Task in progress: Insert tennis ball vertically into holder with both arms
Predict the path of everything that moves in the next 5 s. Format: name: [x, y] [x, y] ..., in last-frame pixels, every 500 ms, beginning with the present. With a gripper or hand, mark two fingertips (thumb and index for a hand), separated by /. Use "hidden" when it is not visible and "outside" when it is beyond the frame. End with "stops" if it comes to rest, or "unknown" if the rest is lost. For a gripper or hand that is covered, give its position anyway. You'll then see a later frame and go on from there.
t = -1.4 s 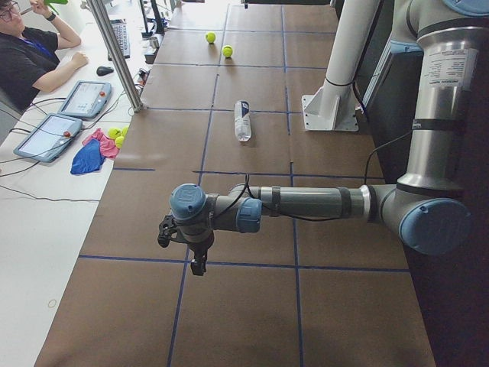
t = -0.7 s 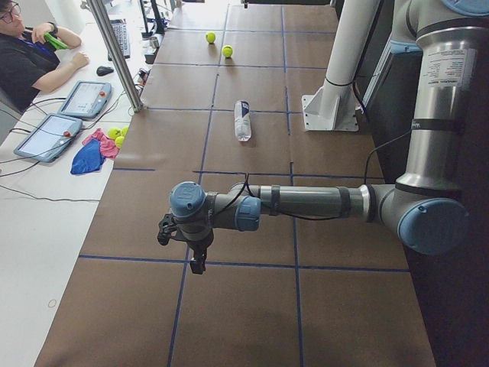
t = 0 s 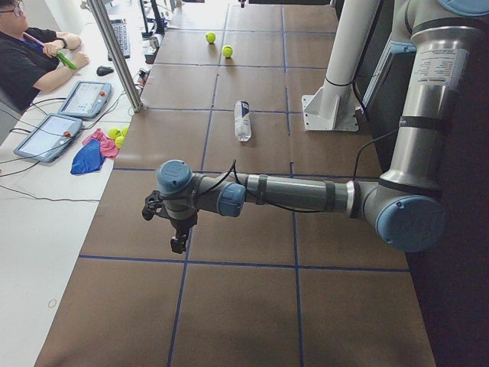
hand on the left: [47, 48]/[49, 56] [48, 49]/[50, 57] [49, 50]/[51, 57] [51, 51]/[53, 59] [56, 52]/[59, 60] [61, 53]/[64, 62] [64, 53]/[68, 62] stops
robot's left gripper: [177, 242]/[188, 219] [160, 205]/[177, 187] [166, 150]/[185, 138] [186, 116]/[205, 110] [211, 100]/[228, 97] [227, 87]/[244, 88] [233, 94]/[250, 96] [233, 101]/[250, 104] [232, 108]/[248, 110] [232, 112]/[248, 114] [233, 114]/[248, 116]

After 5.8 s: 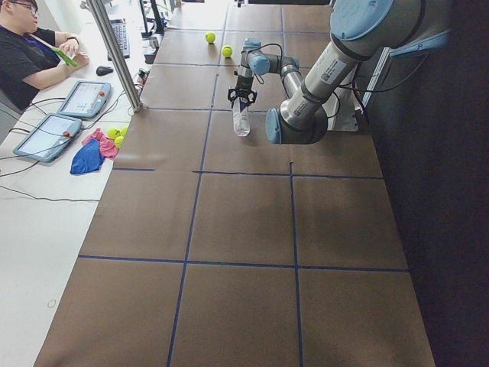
clear tennis ball can: [241, 116] [236, 94] [233, 80] [230, 78] [229, 82] [229, 87] [230, 92] stops
hand on the left: [60, 49]/[63, 57] [56, 47]/[57, 53] [59, 46]/[62, 52] [61, 45]/[64, 52] [63, 45]/[66, 52] [62, 45]/[65, 52] [62, 45]/[64, 51] [61, 45]/[63, 51] [60, 44]/[62, 51] [54, 41]/[56, 47] [47, 37]/[49, 44]
robot's left gripper: [233, 110]/[246, 112] [226, 83]/[240, 84] [221, 62]/[234, 61] [222, 60]/[236, 57] [219, 76]/[233, 73] [219, 84]/[232, 81] [221, 86]/[236, 81] stops
robot's right gripper: [237, 10]/[234, 5] [237, 10]/[234, 5] [237, 10]/[234, 5] [237, 10]/[234, 5] [237, 10]/[234, 5] [237, 10]/[234, 5] [237, 10]/[234, 4] [234, 10]/[231, 4] [225, 24]/[222, 18] [224, 45]/[221, 37] [227, 55]/[224, 46]

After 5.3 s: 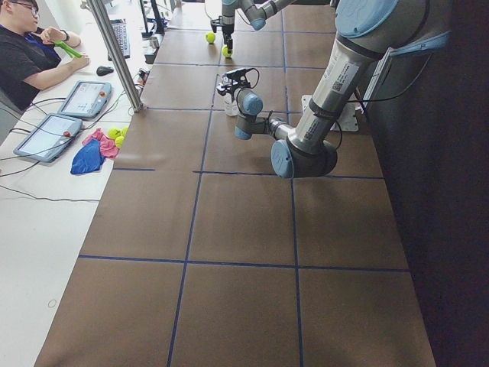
yellow tennis ball: [227, 51] [226, 48] [224, 44] [223, 42] [225, 42] [226, 48] [227, 59] [228, 77] [230, 95] [231, 110] [231, 110]
stick with green handle: [58, 44] [51, 28] [43, 12] [38, 1] [37, 2] [41, 13] [49, 32] [50, 37] [51, 40] [52, 43] [52, 46]
hand on the left: [44, 35]/[46, 42] [42, 22]/[44, 27] [40, 10]/[42, 11] [39, 1]/[41, 0] [40, 2]/[42, 0] [41, 12]/[43, 13] [41, 30]/[43, 35] [43, 33]/[45, 39] [46, 35]/[47, 42] [47, 37]/[49, 44] [46, 39]/[48, 46]
robot's right gripper: [227, 59]/[224, 51] [225, 61]/[222, 56] [223, 59]/[220, 53] [219, 53]/[218, 47] [219, 53]/[220, 48] [222, 59]/[224, 54] [221, 73]/[223, 67] [221, 76]/[224, 70] [221, 77]/[225, 69] [222, 77]/[225, 67] [215, 66]/[217, 56]

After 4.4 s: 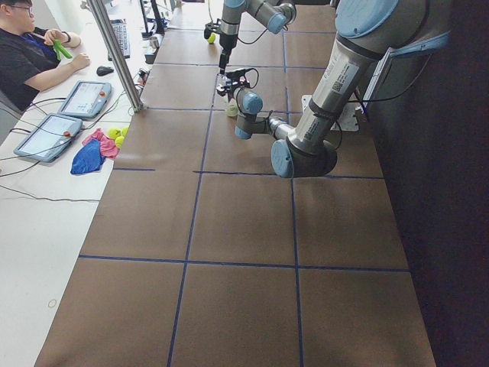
hand on the left: [47, 37]/[49, 44] [46, 38]/[48, 46] [45, 40]/[47, 47] [46, 42]/[47, 50] [52, 45]/[54, 51] [58, 48]/[60, 54] [59, 51]/[61, 59] [59, 55]/[62, 64] [62, 59]/[66, 68] [66, 58]/[69, 67] [69, 57]/[70, 65]
robot's right gripper: [221, 77]/[225, 67] [217, 69]/[219, 58] [208, 52]/[207, 43] [206, 36]/[203, 26] [202, 30]/[197, 21] [205, 35]/[201, 27] [211, 40]/[206, 32] [212, 44]/[207, 36] [210, 44]/[206, 37] [205, 42]/[202, 35] [204, 40]/[203, 34]

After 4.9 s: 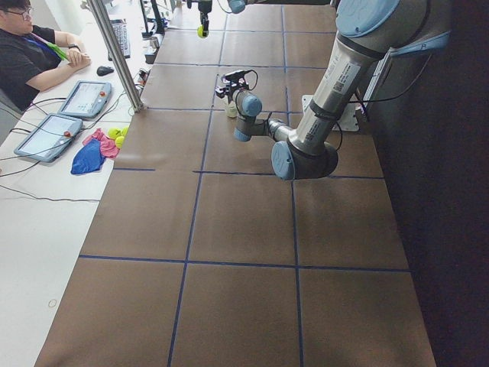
yellow tennis ball: [203, 31] [215, 39] [221, 46] [226, 59] [231, 97] stops
stick with green handle: [50, 45] [49, 45] [46, 46] [48, 52] [50, 60] [56, 39] [59, 18] [57, 8] [54, 0] [51, 2] [48, 4]
hand on the left: [70, 57]/[71, 65] [66, 57]/[67, 65] [62, 57]/[64, 66] [53, 47]/[56, 55] [41, 52]/[44, 59] [49, 35]/[54, 42] [56, 16]/[62, 19] [60, 8]/[64, 8] [61, 1]/[66, 0] [59, 2]/[63, 0] [55, 3]/[59, 0]
robot's left gripper: [219, 89]/[235, 84] [219, 89]/[235, 84] [219, 89]/[235, 84] [219, 89]/[235, 84] [219, 89]/[235, 84] [219, 89]/[235, 84] [217, 81]/[234, 76] [217, 74]/[234, 69] [198, 78]/[216, 73] [174, 103]/[191, 97] [161, 140]/[177, 131]
robot's right gripper: [203, 39]/[201, 34] [214, 43]/[213, 38] [223, 61]/[224, 55] [227, 72]/[228, 66] [228, 75]/[230, 66] [228, 75]/[229, 65] [219, 62]/[218, 52] [212, 48]/[210, 38] [212, 28]/[207, 19] [220, 10]/[215, 2] [233, 2]/outside

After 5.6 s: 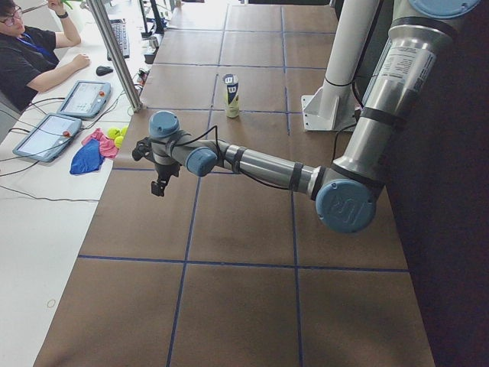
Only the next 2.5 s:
hand on the left: [50, 4]/[53, 0] [54, 2]/[59, 0] [60, 1]/[64, 0] stops
robot's left gripper: [163, 197]/[176, 179] [183, 242]/[194, 218] [215, 268]/[221, 240] [219, 273]/[224, 245] stops

